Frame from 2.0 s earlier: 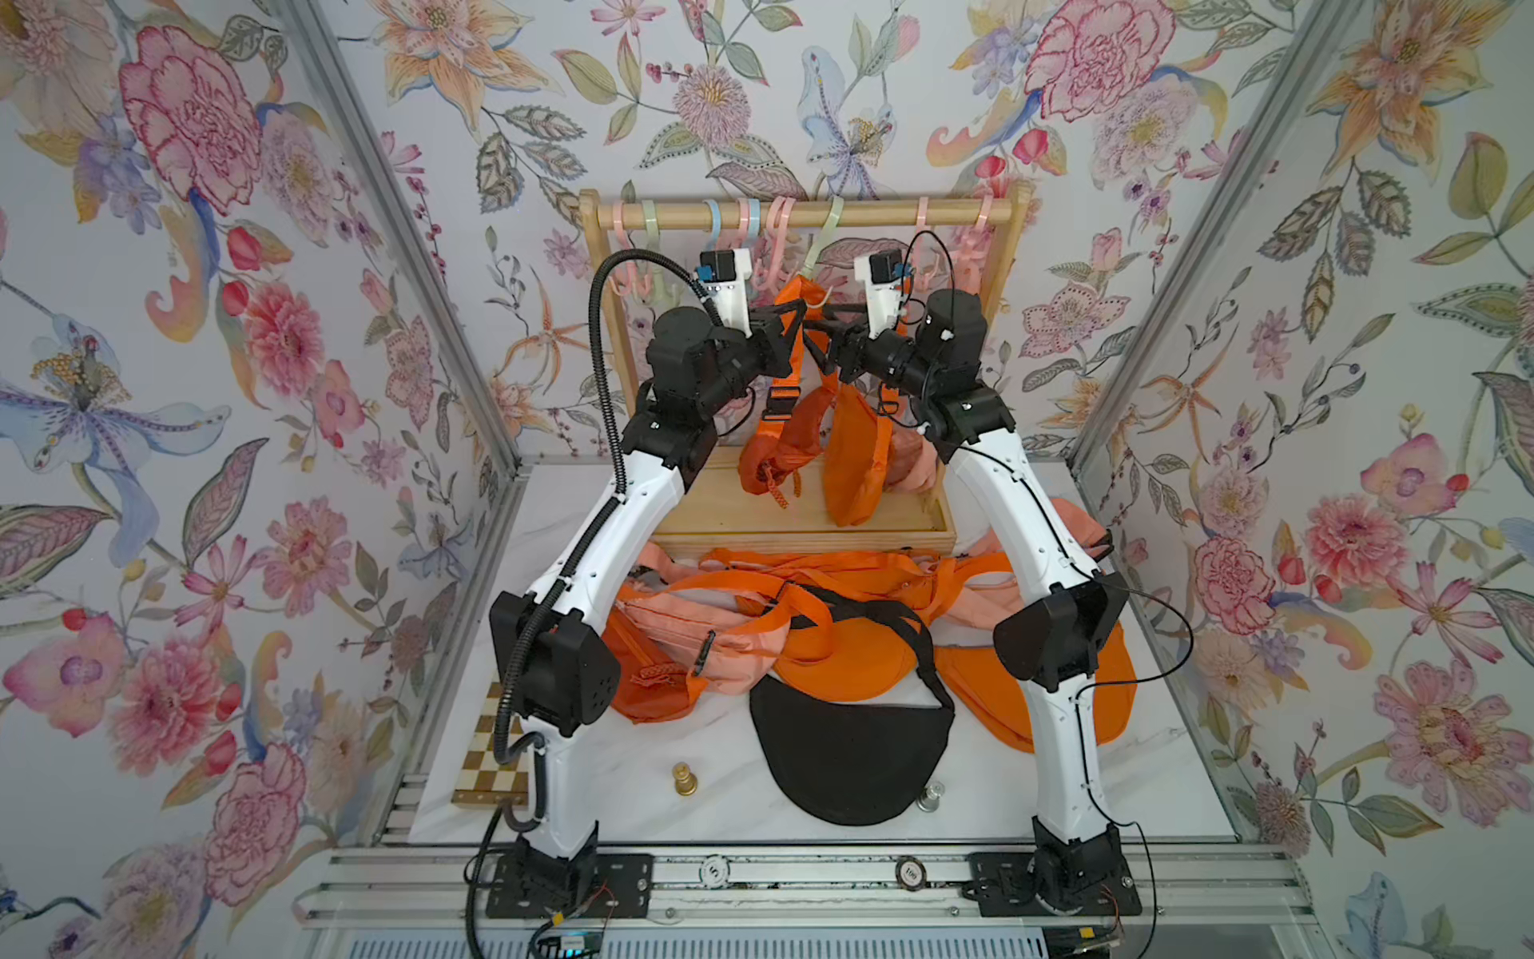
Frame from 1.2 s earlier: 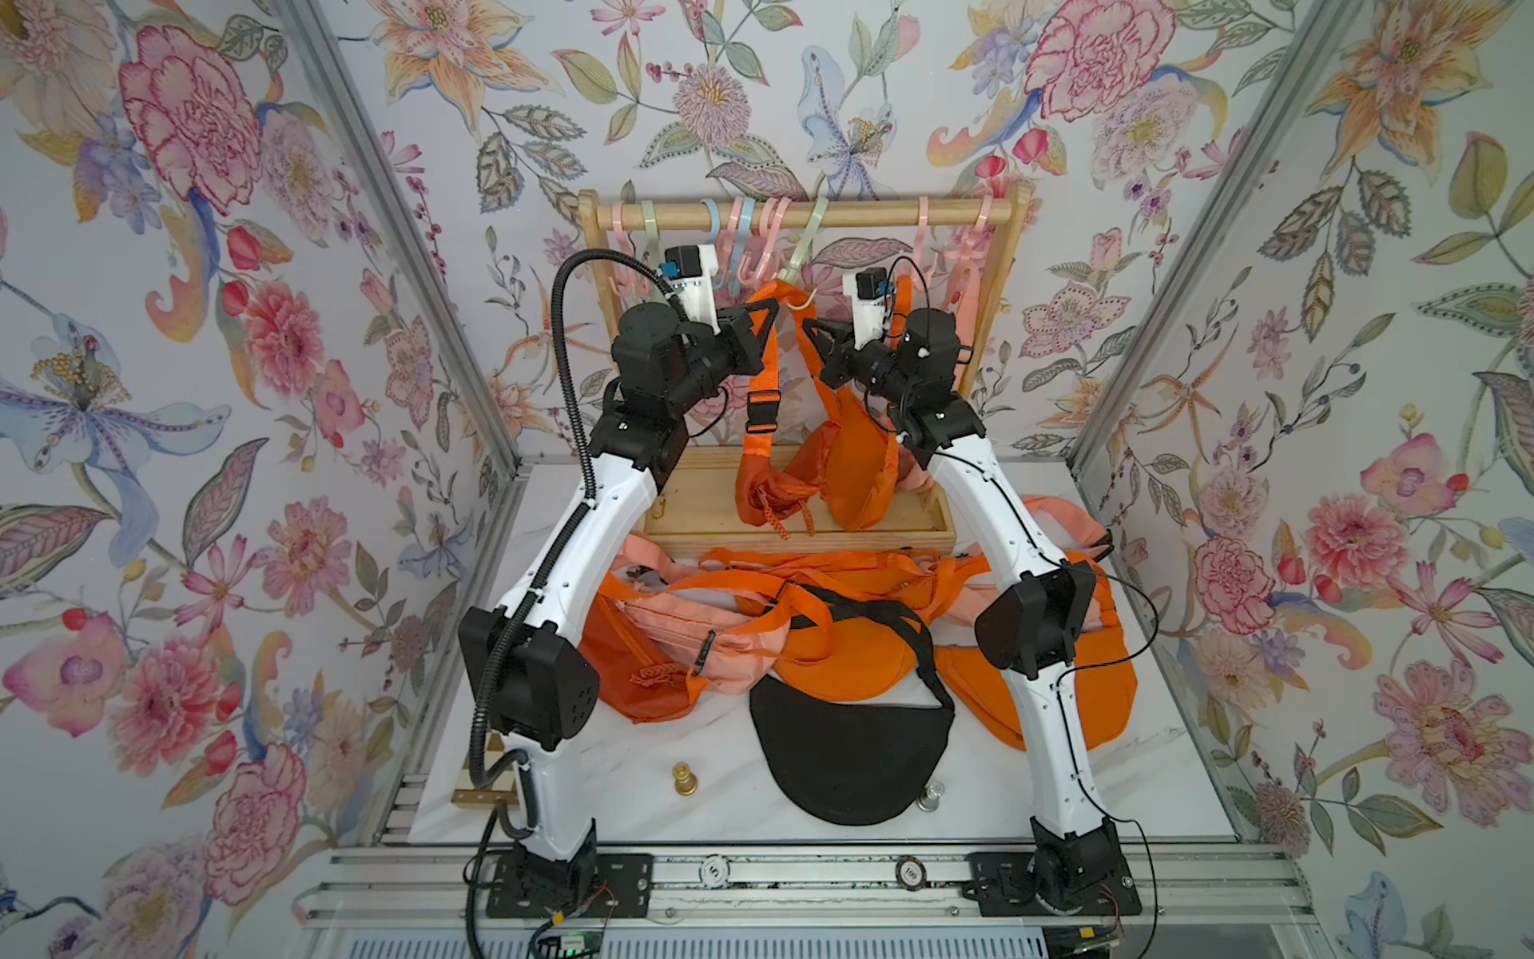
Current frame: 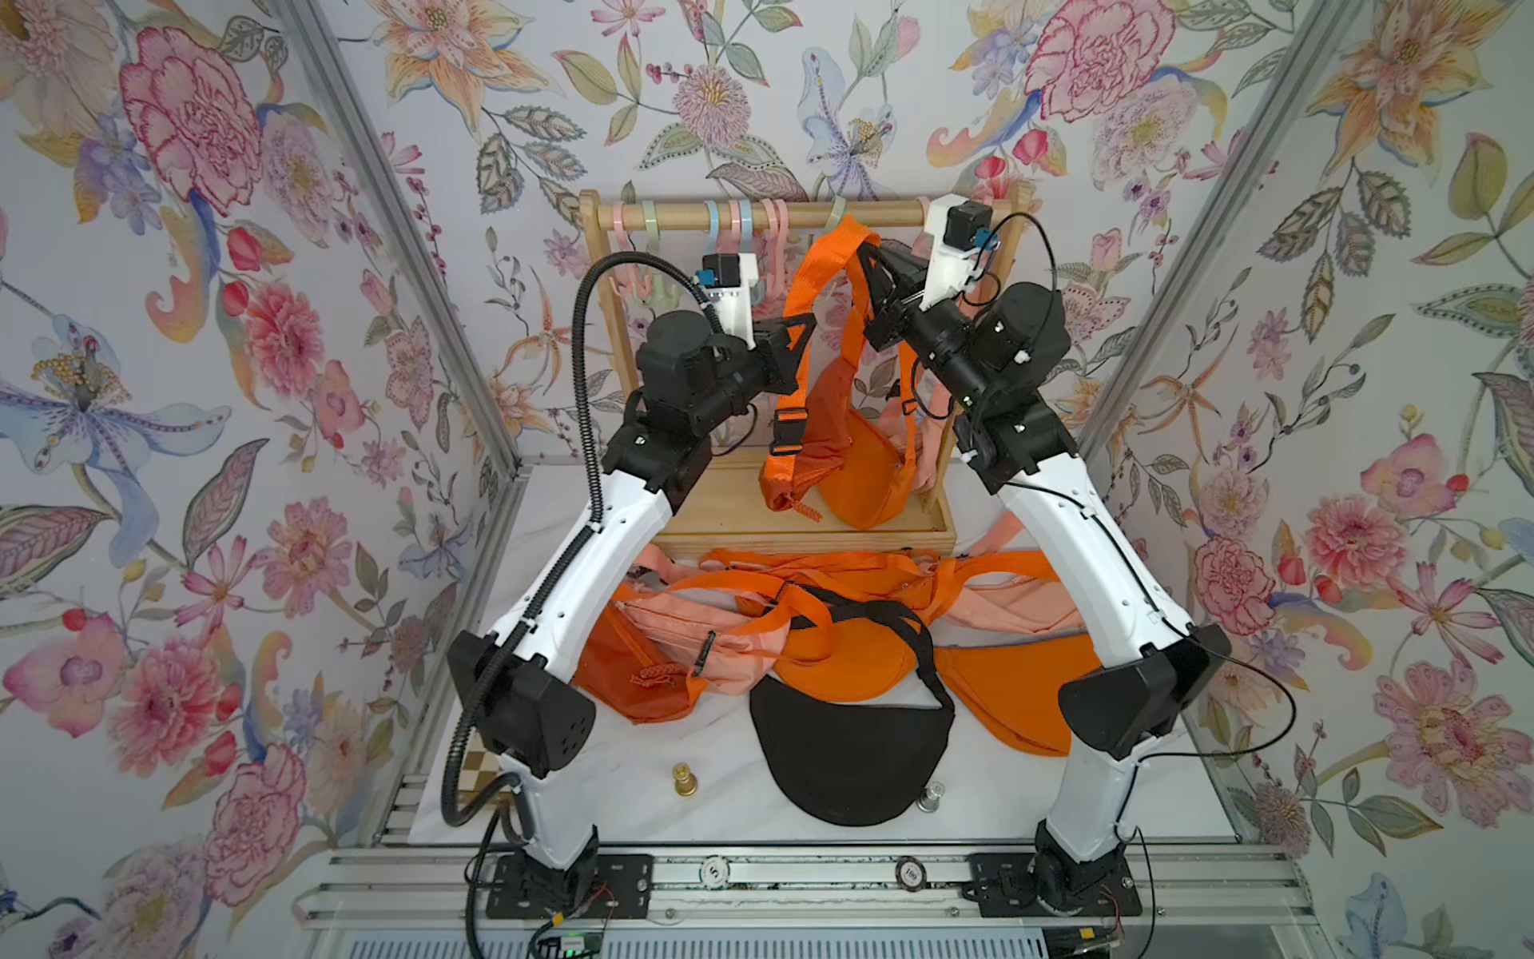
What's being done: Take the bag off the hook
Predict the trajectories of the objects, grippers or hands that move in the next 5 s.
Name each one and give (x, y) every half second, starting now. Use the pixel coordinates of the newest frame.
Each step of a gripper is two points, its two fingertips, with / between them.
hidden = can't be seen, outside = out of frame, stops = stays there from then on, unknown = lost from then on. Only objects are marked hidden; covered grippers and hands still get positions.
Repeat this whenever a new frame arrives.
dark orange waist bag: (810, 396) (709, 515) (642, 623) (610, 623) (584, 631) (596, 674) (609, 678) (610, 675) (615, 665) (619, 654) (614, 671)
robot's left gripper: (810, 318)/(811, 318) (632, 337)/(634, 337) (529, 437)/(531, 437) (499, 449)/(500, 449) (414, 438)/(415, 438) (508, 491)/(509, 491) (558, 481)/(560, 481) (584, 513)/(596, 511) (566, 506)/(622, 488) (510, 481)/(582, 450) (534, 539)/(600, 510)
robot's right gripper: (860, 246)/(862, 246) (779, 397)/(780, 396) (677, 531)/(678, 529) (641, 539)/(642, 538) (584, 551)/(584, 550) (608, 594)/(609, 594) (648, 570)/(648, 570) (672, 611)/(673, 611) (713, 597)/(716, 596) (685, 591)/(704, 578) (677, 581)/(697, 565)

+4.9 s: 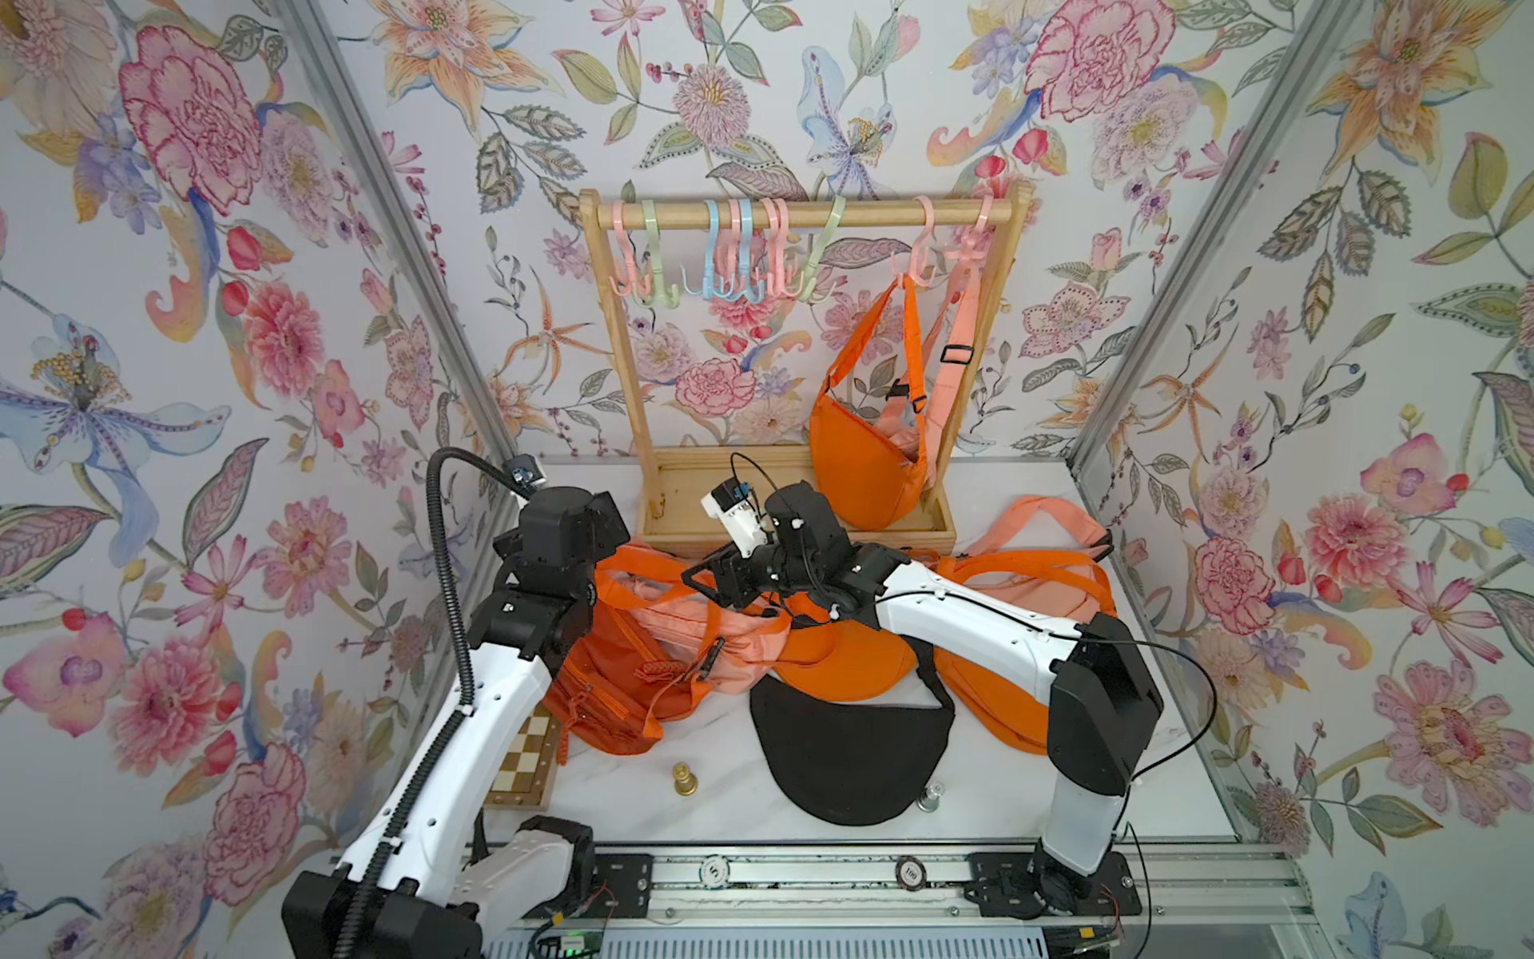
orange crescent shoulder bag: (870, 446) (870, 446) (870, 446) (875, 448) (888, 453) (902, 459) (906, 458) (908, 459) (911, 460) (904, 447) (896, 433)
robot's left gripper: (530, 529)/(597, 499) (563, 490)/(634, 466) (759, 416)/(831, 427) (832, 384)/(897, 402) (821, 359)/(882, 372) (839, 357)/(885, 366) (831, 353)/(889, 358) (832, 338)/(888, 342) (859, 369)/(910, 381) (883, 363)/(884, 364) (873, 340)/(874, 340)
robot's right gripper: (683, 578)/(703, 563) (723, 512)/(747, 501) (914, 352)/(969, 349) (884, 363)/(919, 352) (946, 332)/(948, 331) (961, 324)/(962, 324) (959, 324)/(960, 324) (946, 332)/(946, 332) (953, 316)/(954, 316) (932, 349)/(932, 349) (967, 311)/(967, 311)

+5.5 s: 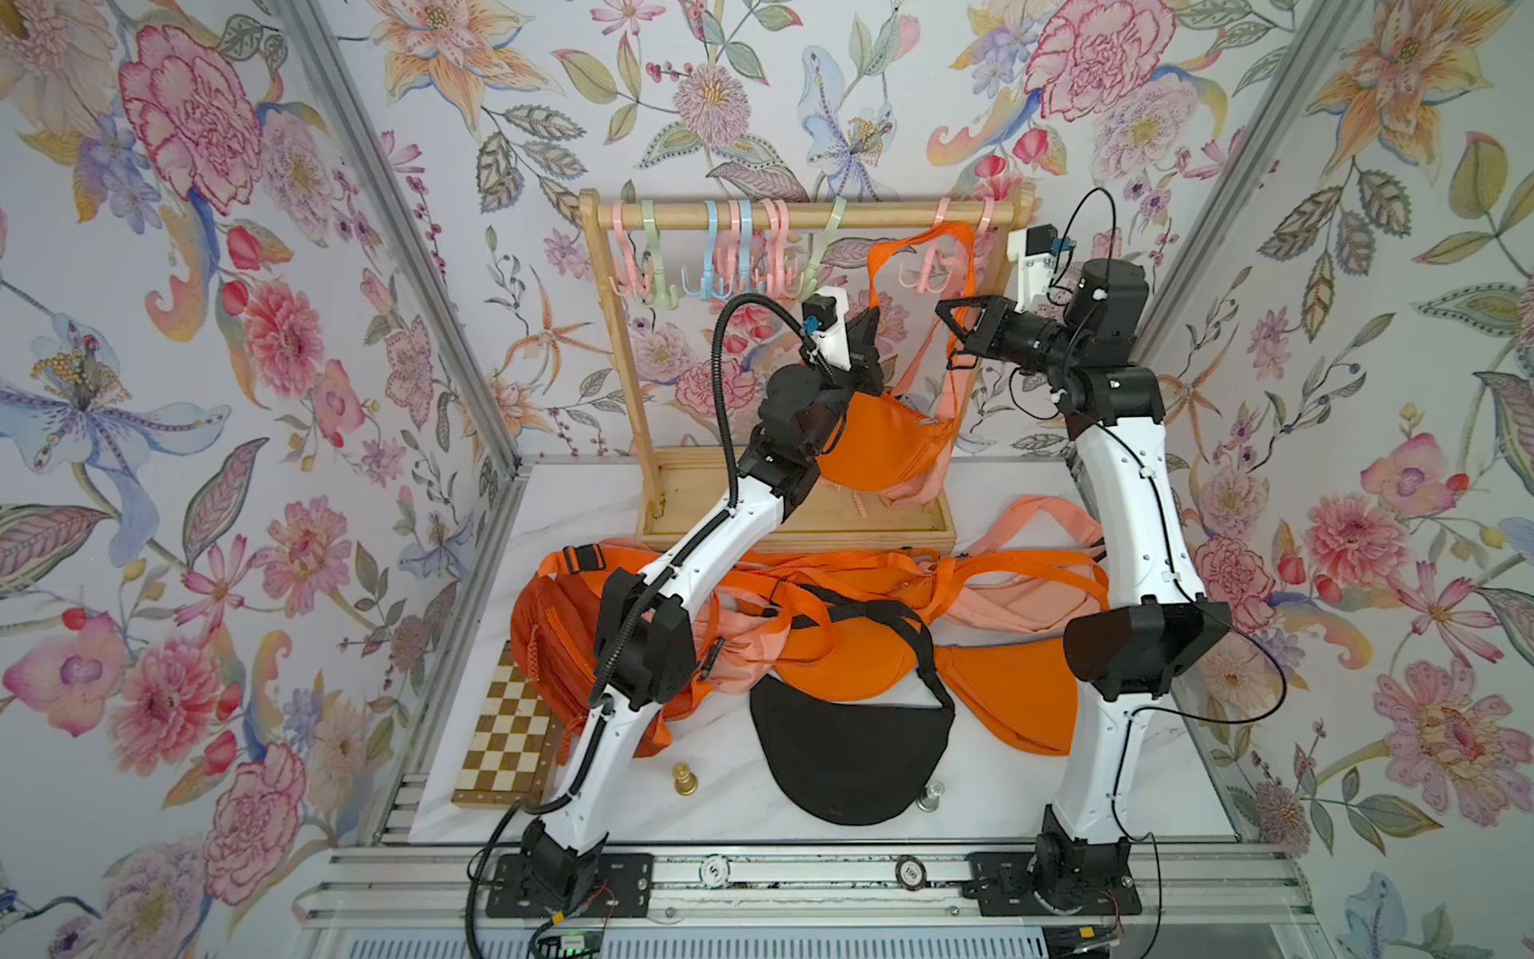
orange crescent shoulder bag: (889, 420) (959, 484) (1027, 586) (1066, 663) (1075, 678) (1105, 723) (1073, 711) (1058, 694) stops
robot's left gripper: (878, 309)/(879, 310) (886, 327)/(887, 328) (1022, 508)/(1022, 509) (1044, 600)/(1044, 600) (1041, 630)/(1042, 630) (1084, 661)/(1084, 662) (1045, 633)/(1046, 633) (1020, 620)/(1020, 620) (987, 620)/(1036, 641) (965, 603)/(1014, 634) (941, 645)/(974, 672)
robot's right gripper: (939, 306)/(940, 306) (1050, 332)/(1052, 332) (1184, 445)/(1185, 446) (1215, 519)/(1216, 520) (1208, 550)/(1210, 551) (1321, 527)/(1323, 528) (1176, 580)/(1177, 581) (1132, 587)/(1136, 591) (1111, 577)/(1161, 618) (1105, 597)/(1167, 643) (1106, 616)/(1166, 665)

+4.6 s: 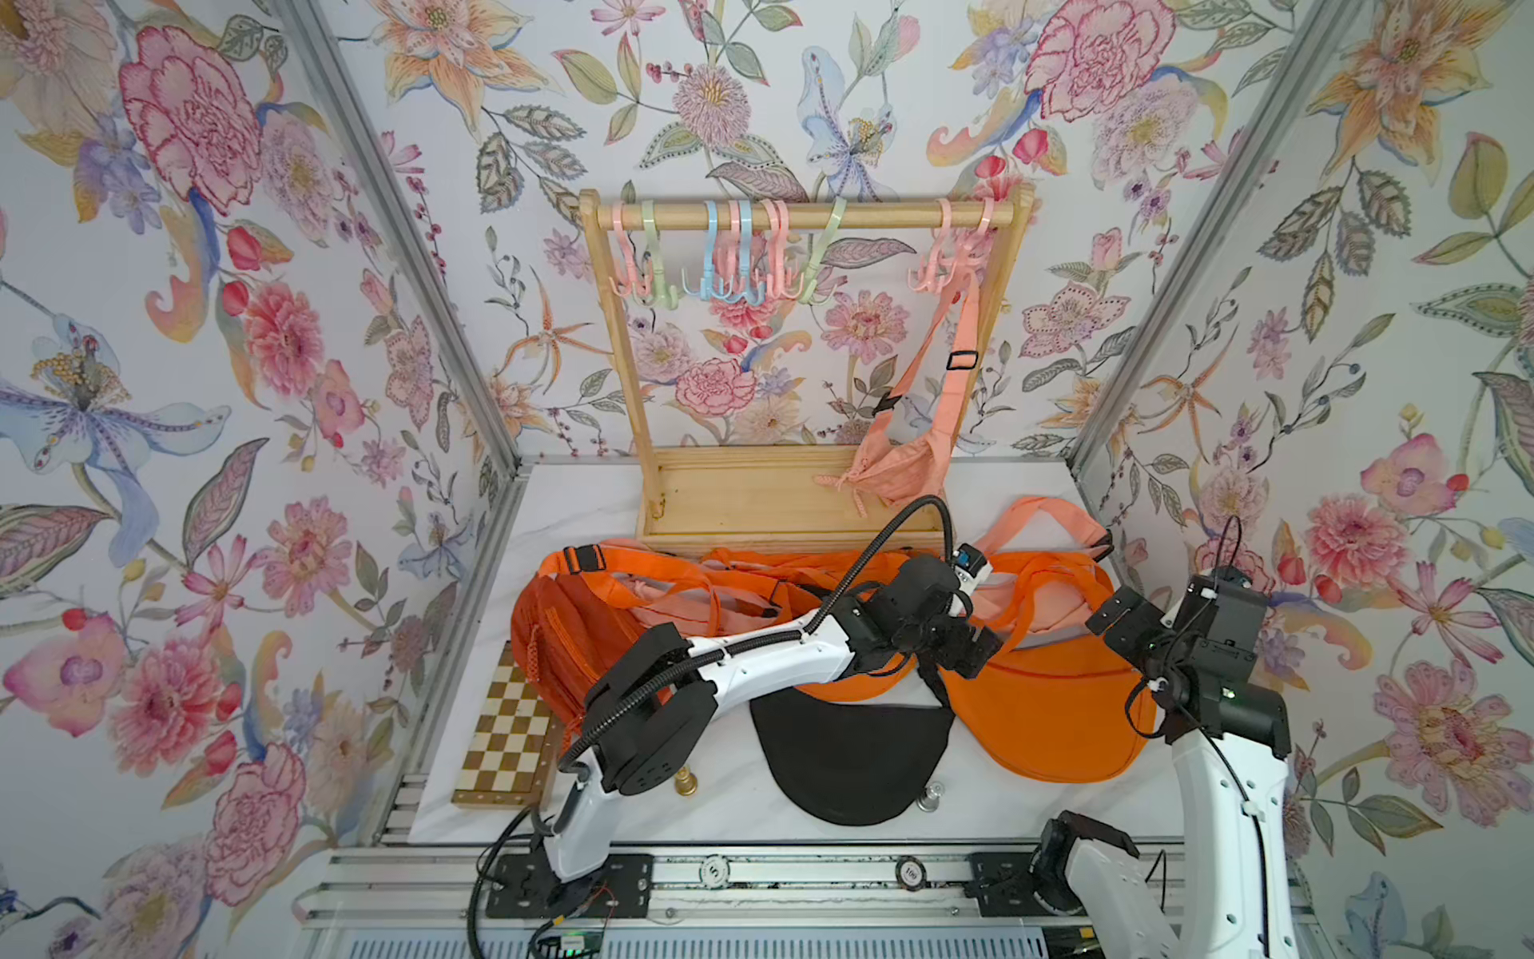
robot's left gripper: (951, 611)/(1001, 646) (948, 655)/(969, 673) (963, 670)/(964, 671) (964, 704)/(964, 705) (913, 596)/(965, 629) (858, 444)/(918, 469) (849, 381)/(903, 397) (852, 393)/(903, 413) (858, 373)/(909, 396) (864, 392)/(899, 407) (873, 359)/(873, 359)
robot's right gripper: (1108, 605)/(1169, 652) (1106, 616)/(1166, 665) (1092, 612)/(1152, 659) (1081, 614)/(1140, 658) (1004, 528)/(1066, 545) (955, 400)/(1017, 399) (941, 363)/(978, 361) (950, 350)/(951, 350) (950, 311)/(952, 311) (949, 303)/(951, 303) (1032, 326)/(1034, 326)

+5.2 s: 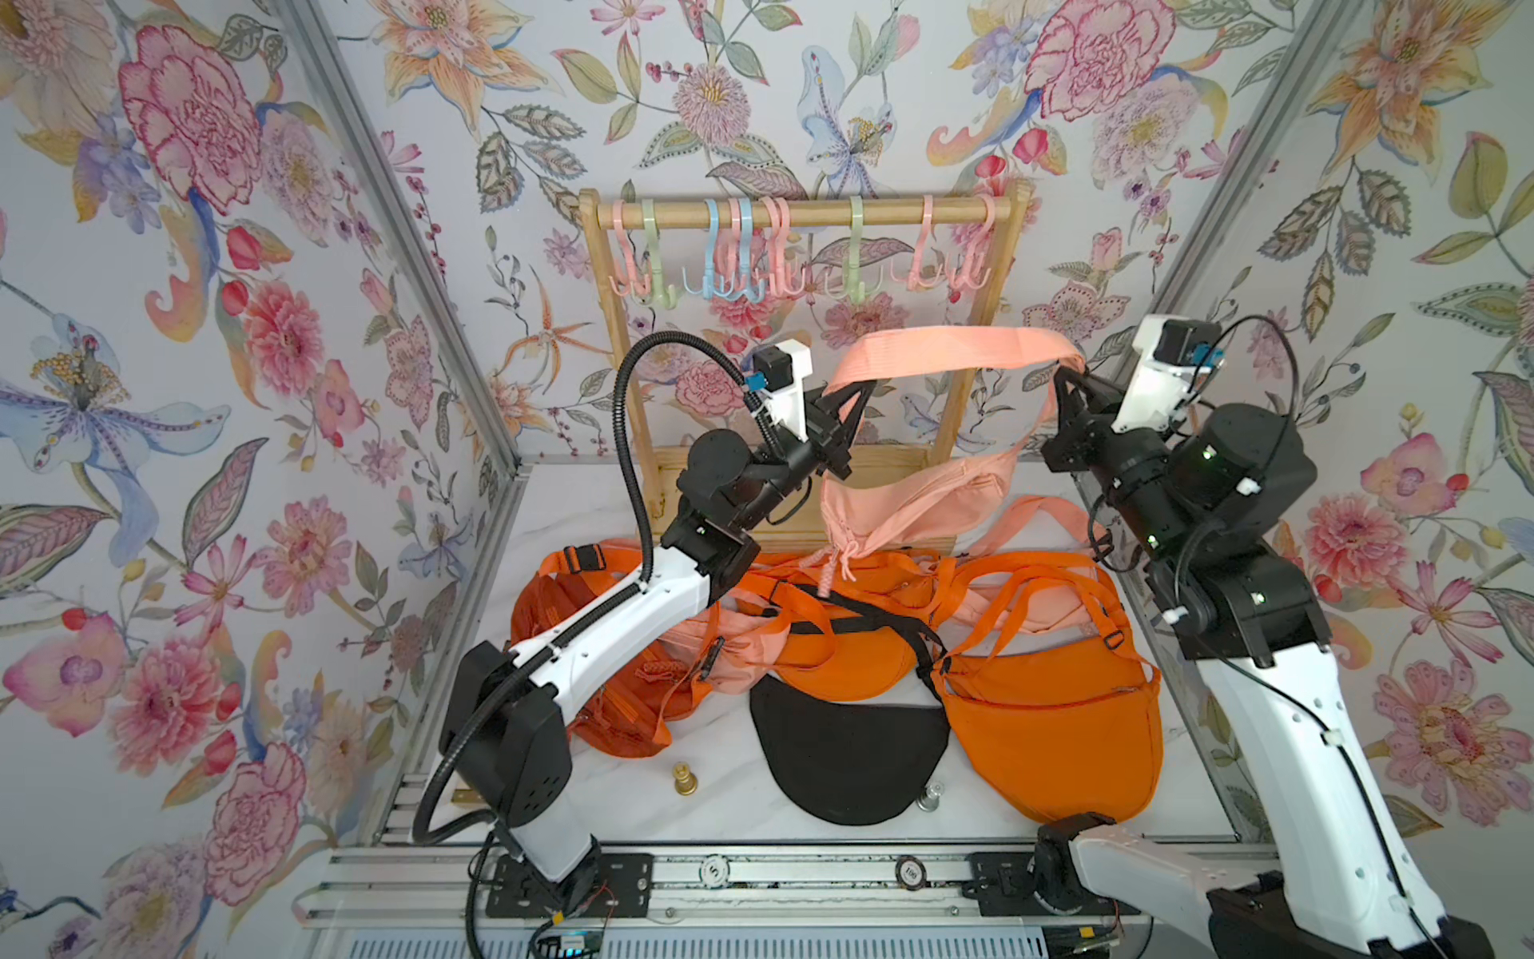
pink waist bag: (930, 465) (944, 559) (835, 600) (791, 627) (773, 673) (795, 662) (875, 541) (958, 524) (1035, 509) (1031, 496) (1025, 501)
robot's left gripper: (875, 379)/(876, 380) (855, 437)/(856, 437) (764, 475)/(764, 476) (758, 507)/(759, 507) (763, 532)/(763, 533) (792, 532)/(793, 532) (893, 457)/(895, 458) (1044, 465)/(1045, 465) (1047, 468)/(1048, 469) (1005, 470)/(1005, 471) (980, 439)/(981, 439)
robot's right gripper: (1060, 372)/(1063, 372) (1062, 461)/(1064, 462) (933, 561)/(934, 561) (875, 611)/(877, 610) (814, 708)/(815, 706) (843, 709)/(845, 707) (1050, 462)/(1052, 462) (1128, 414)/(1129, 415) (1119, 362)/(1120, 362) (1092, 362)/(1094, 363) (1078, 375)/(1080, 375)

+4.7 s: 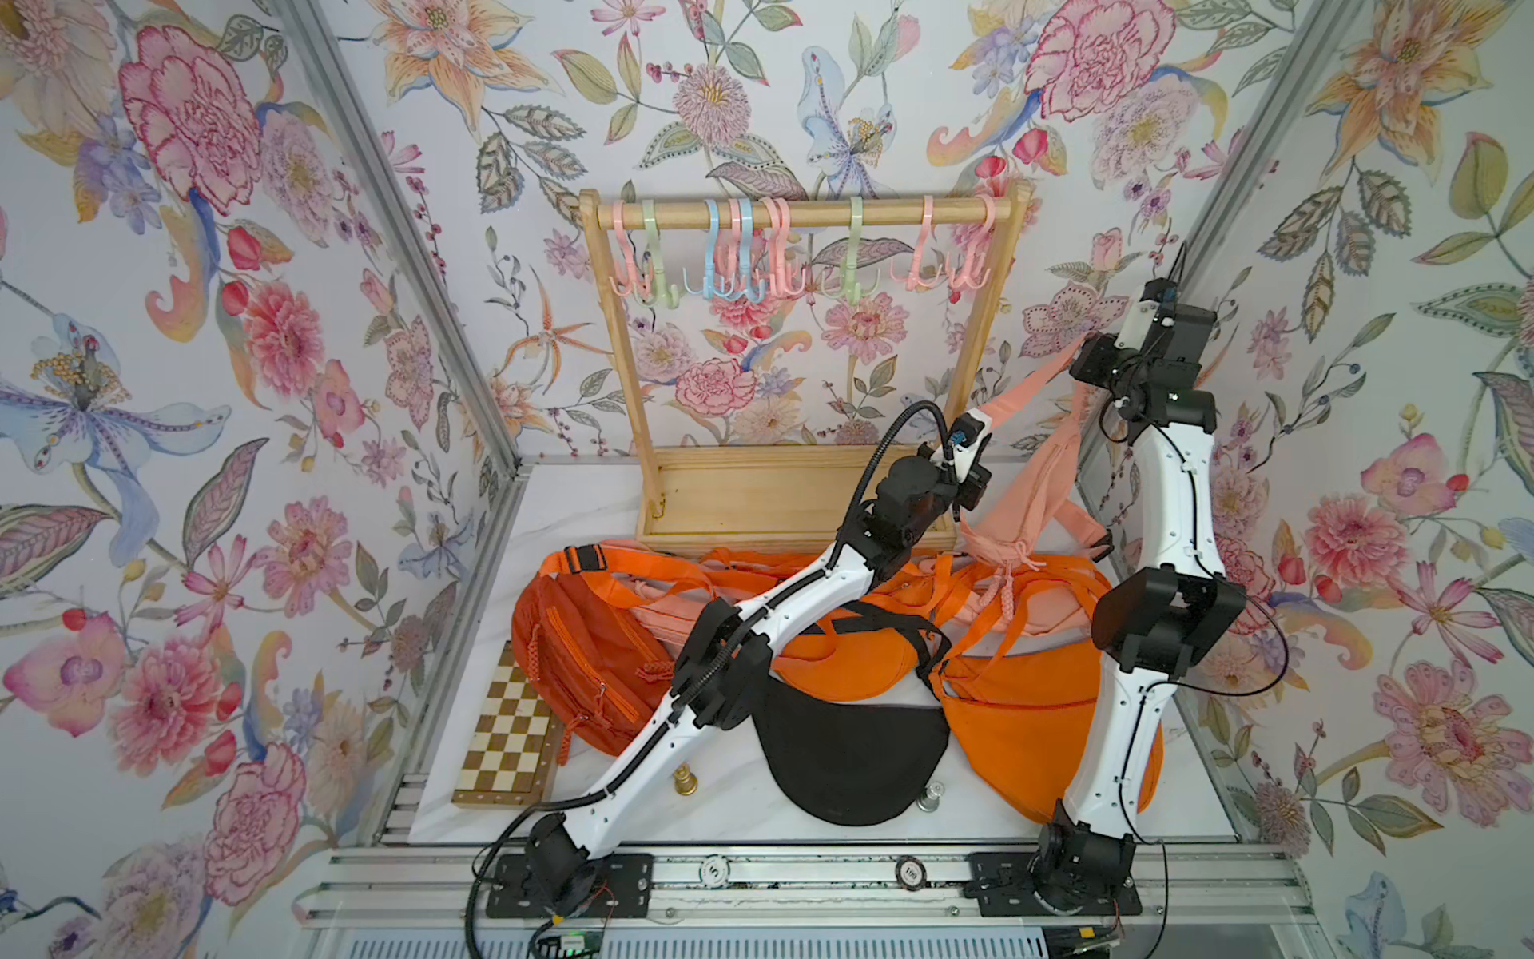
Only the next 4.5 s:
pink waist bag: (1031, 487) (1021, 511) (1021, 527) stops
robot's left gripper: (990, 435)/(991, 436) (979, 456)/(980, 457) (955, 467)/(996, 489) (918, 505)/(965, 527) (915, 391)/(975, 415) (731, 451)/(807, 469) (544, 611)/(614, 601) (521, 624)/(586, 615) (538, 582)/(603, 582) (557, 587)/(619, 589)
robot's right gripper: (1088, 344)/(1090, 344) (1065, 429)/(1067, 429) (1051, 462)/(1052, 462) (1022, 470)/(1060, 481) (1058, 399)/(1111, 413) (1052, 489)/(1126, 501) (1014, 612)/(1079, 622) (1011, 594)/(1072, 605) (981, 604)/(1040, 608) (977, 595)/(1036, 596)

